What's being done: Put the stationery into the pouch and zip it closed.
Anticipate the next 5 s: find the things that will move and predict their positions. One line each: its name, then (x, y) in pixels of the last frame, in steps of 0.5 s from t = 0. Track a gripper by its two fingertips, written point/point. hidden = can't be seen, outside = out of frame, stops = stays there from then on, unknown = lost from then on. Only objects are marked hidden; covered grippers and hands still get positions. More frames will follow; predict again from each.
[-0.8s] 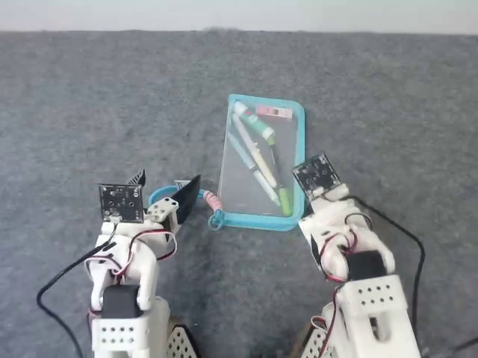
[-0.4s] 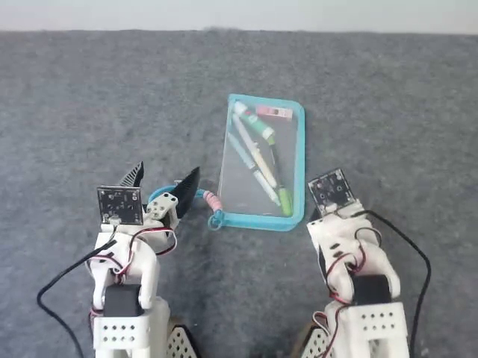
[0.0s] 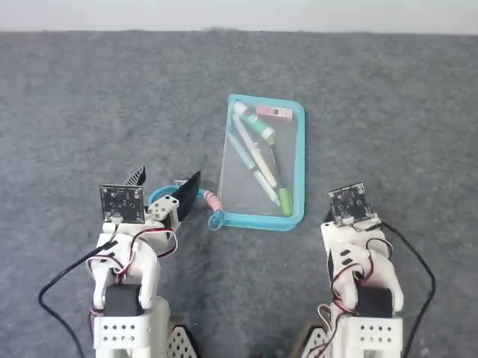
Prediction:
left gripper: (144, 166)/(200, 171) (150, 218)/(205, 219) (151, 228)/(206, 229) stops
right gripper: (332, 208)/(338, 207) (348, 240)/(353, 240) (351, 247)/(356, 247) stops

